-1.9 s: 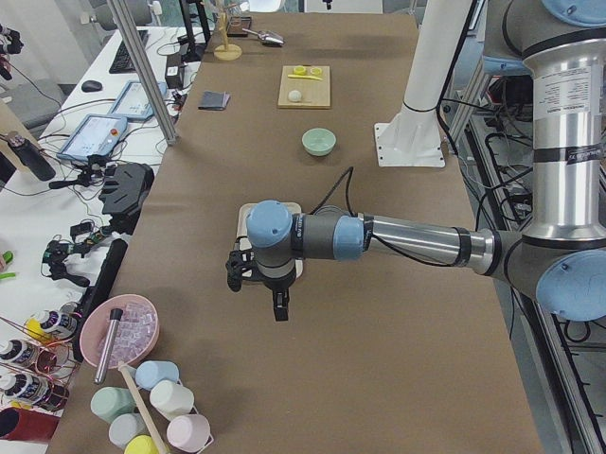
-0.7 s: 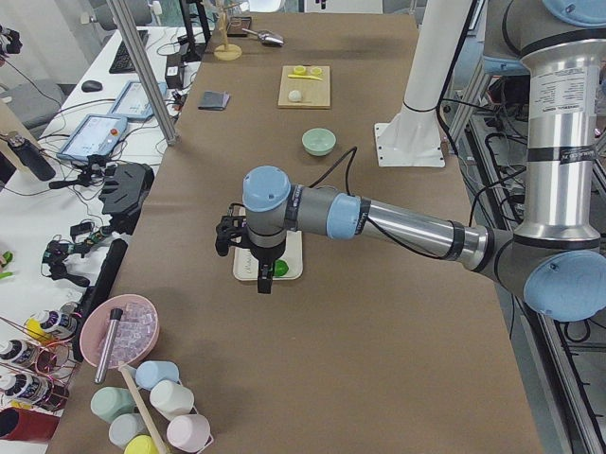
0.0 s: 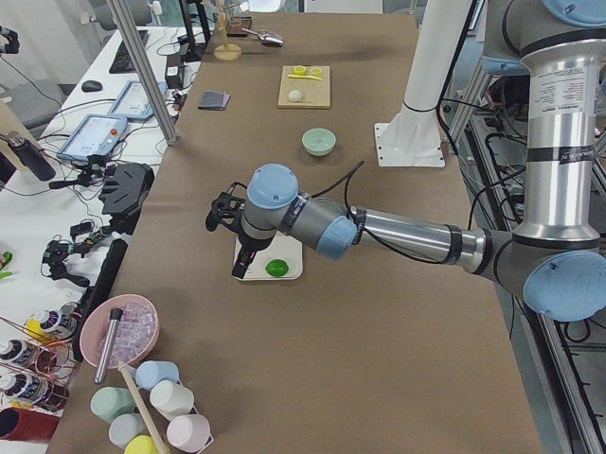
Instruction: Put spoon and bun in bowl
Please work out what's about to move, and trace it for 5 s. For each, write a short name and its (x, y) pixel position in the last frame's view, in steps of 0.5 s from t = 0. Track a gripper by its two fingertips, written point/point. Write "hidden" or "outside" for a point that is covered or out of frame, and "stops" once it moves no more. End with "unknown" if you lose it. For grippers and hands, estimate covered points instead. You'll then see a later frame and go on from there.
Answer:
robot's left gripper: (240, 272)/(254, 242) (243, 248)/(259, 221) (248, 231)/(258, 205) (253, 221)/(258, 197) (263, 220)/(267, 199) (262, 224)/(264, 204) (253, 232)/(256, 212) (255, 237)/(257, 219) (254, 237)/(256, 223) stops
robot's right gripper: (313, 1)/outside (305, 7)/(301, 1) (296, 33)/(294, 26) (293, 60)/(294, 51) (297, 73)/(299, 64) stops

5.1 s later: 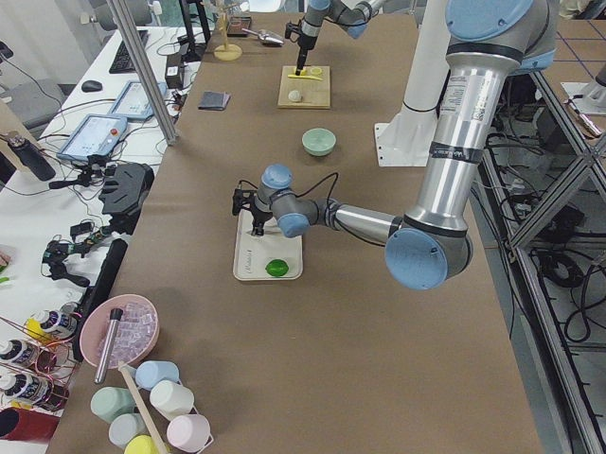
white spoon: (269, 229) (270, 228) (270, 227) (276, 206) (285, 170) (302, 144) (312, 137) (312, 141) (312, 144) hidden hidden
robot's left gripper: (254, 235)/(255, 225) (254, 235)/(255, 225) (255, 234)/(255, 227) (255, 215)/(256, 211) (268, 175)/(269, 171) (295, 144)/(294, 141) (303, 139)/(303, 136) (308, 139)/(307, 136) (311, 142)/(309, 132) (292, 153)/(294, 135) (266, 191)/(275, 172)
robot's right gripper: (297, 76)/(299, 66) (298, 76)/(299, 66) (298, 76)/(299, 66) (298, 76)/(299, 66) (298, 76)/(299, 66) (298, 77)/(300, 67) (299, 77)/(300, 67) (298, 77)/(300, 67) (298, 77)/(300, 67) (299, 78)/(300, 68) (294, 88)/(296, 77)

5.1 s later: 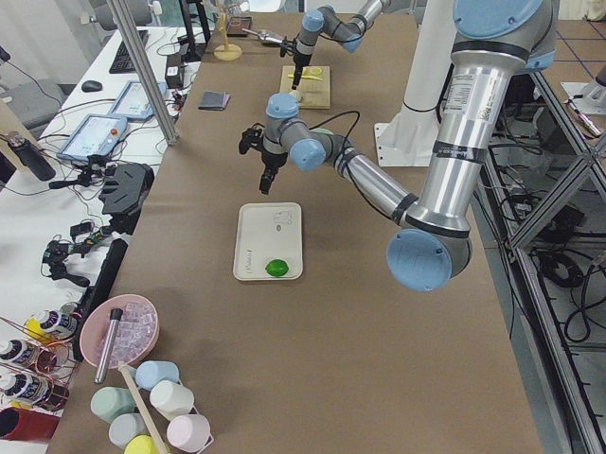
white bun: (294, 96) (294, 96) (294, 96) (294, 96) (297, 102) (306, 117) (313, 130) hidden hidden (320, 140) (320, 140)
robot's left gripper: (265, 193)/(274, 174) (263, 200)/(273, 181) (263, 200)/(273, 181) (263, 199)/(272, 180) (263, 199)/(273, 179) (263, 198)/(273, 179) (263, 198)/(272, 179) (264, 198)/(273, 178) (267, 210)/(275, 188) (259, 261)/(270, 237) (256, 297)/(272, 271)
robot's right gripper: (294, 90)/(296, 78) (293, 96)/(294, 86) (294, 99)/(296, 90) (295, 96)/(296, 94) (296, 102)/(297, 100) (309, 126)/(310, 124) (315, 133)/(316, 131) (313, 129)/(317, 116) (300, 85)/(300, 71) (293, 43)/(291, 31) (301, 16)/(297, 5)

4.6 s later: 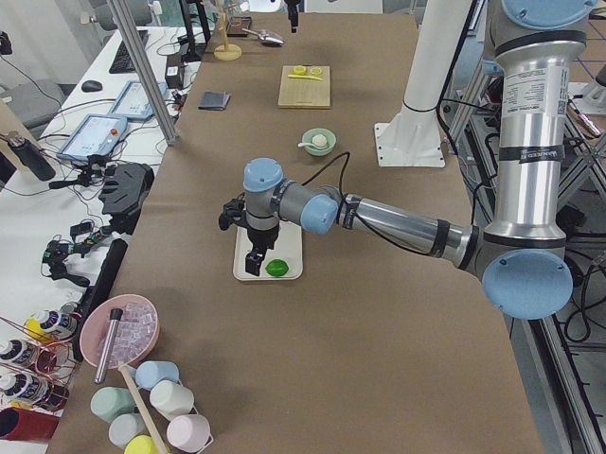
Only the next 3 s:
robot's left gripper: (256, 273)/(270, 249) (260, 305)/(276, 278) (273, 321)/(286, 290) stops
robot's right gripper: (294, 34)/(291, 22) (304, 10)/(300, 1) (315, 4)/outside (318, 6)/outside (316, 11)/(316, 2) stops

